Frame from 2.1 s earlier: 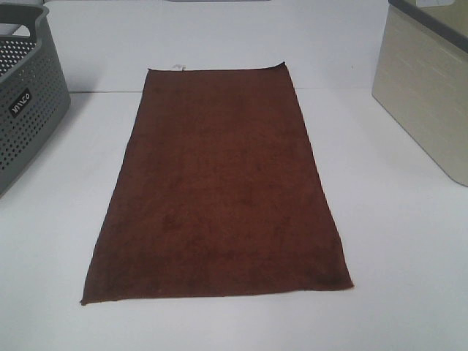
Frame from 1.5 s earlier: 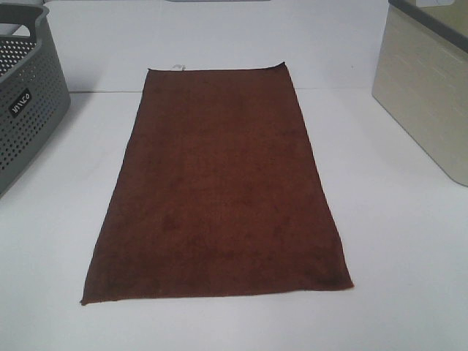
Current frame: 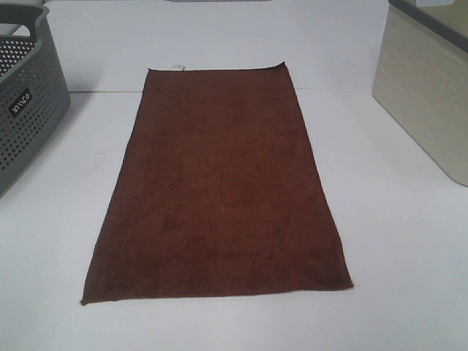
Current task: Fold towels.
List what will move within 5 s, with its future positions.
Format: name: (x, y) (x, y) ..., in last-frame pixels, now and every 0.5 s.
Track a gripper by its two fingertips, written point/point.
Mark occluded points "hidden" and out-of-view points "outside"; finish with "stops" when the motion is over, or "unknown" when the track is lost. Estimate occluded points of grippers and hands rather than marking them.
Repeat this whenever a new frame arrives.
brown towel: (219, 193) (219, 193) (219, 193) (219, 193) (219, 193) (219, 193) (219, 193) (219, 193) (222, 193) (224, 194) (223, 219)
left gripper: outside outside outside outside outside (75, 206)/(37, 230) (103, 218)/(71, 242) (131, 241)/(101, 260) (152, 235)/(132, 250) (138, 249)/(135, 254) (118, 273)/(114, 280)
right gripper: outside outside outside outside outside (389, 223)/(453, 239) (353, 227)/(407, 241) (325, 231)/(370, 248) (303, 238)/(331, 247) (320, 247)/(323, 253) (343, 280)/(347, 286)

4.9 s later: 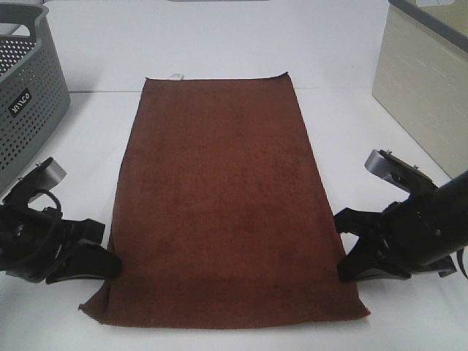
brown towel: (223, 214) (221, 203) (217, 173) (213, 139) (218, 122) (218, 120) (221, 122) (221, 126) stops
left gripper: (121, 266)/(118, 273) (115, 246)/(112, 253) (117, 190)/(115, 195) (127, 95)/(124, 100) (145, 77)/(142, 82) (149, 77)/(146, 82) (156, 85)/(152, 90) (166, 77)/(152, 81) (169, 77)/(146, 82) (153, 96)/(123, 105) (137, 115)/(100, 129)
right gripper: (339, 271)/(342, 277) (334, 245)/(337, 252) (316, 183)/(319, 189) (301, 108)/(305, 113) (298, 64)/(301, 69) (294, 69)/(299, 73) (294, 71)/(301, 75) (287, 79)/(306, 82) (283, 88)/(312, 92) (287, 101)/(318, 109) (292, 114)/(323, 126)

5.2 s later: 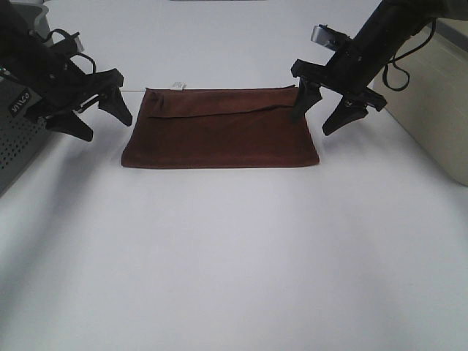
brown towel: (221, 129) (221, 129) (221, 129) (221, 131) (218, 147) (216, 181) (214, 170) (212, 156) (211, 150) stops
left gripper: (130, 123)/(91, 138) (148, 132)/(111, 147) (154, 145)/(131, 156) (146, 157)/(143, 159) (125, 169)/(121, 172) (104, 211)/(100, 215) (112, 184)/(108, 187) (123, 151)/(119, 154) (129, 138)/(125, 141) (133, 140)/(127, 144) (137, 143)/(130, 147)
right gripper: (294, 119)/(325, 133) (291, 135)/(323, 146) (291, 148)/(312, 155) (297, 153)/(301, 154) (311, 163)/(314, 165) (324, 210)/(328, 213) (314, 183)/(319, 185) (303, 150)/(307, 153) (295, 134)/(306, 138) (290, 133)/(313, 139) (284, 131)/(320, 140)

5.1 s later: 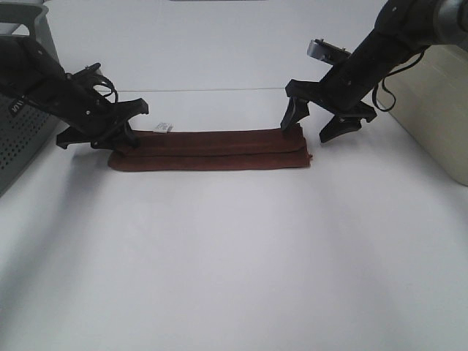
brown towel: (211, 150) (201, 149) (173, 142) (203, 143) (216, 146) stops
left gripper: (137, 144)/(130, 148) (127, 136)/(122, 140) (106, 98)/(102, 101) (193, 102)/(188, 105) (250, 96)/(227, 109) (228, 62)/(192, 78) (177, 60)/(141, 75) (170, 63)/(135, 78) (168, 68)/(132, 81) (162, 81)/(124, 91) outside
right gripper: (282, 131)/(322, 140) (282, 132)/(322, 141) (283, 136)/(322, 146) (283, 139)/(322, 151) (283, 140)/(323, 153) (270, 110)/(307, 129) (194, 90)/(227, 119) (215, 122)/(249, 140) (229, 116)/(263, 127) (246, 83)/(285, 94) (295, 35)/(345, 41)

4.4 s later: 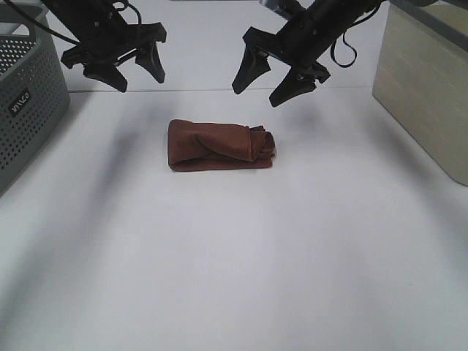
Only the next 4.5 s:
right gripper: (236, 92)/(273, 105) (286, 45)/(333, 52) (347, 36)/(407, 38) outside outside outside outside outside outside outside

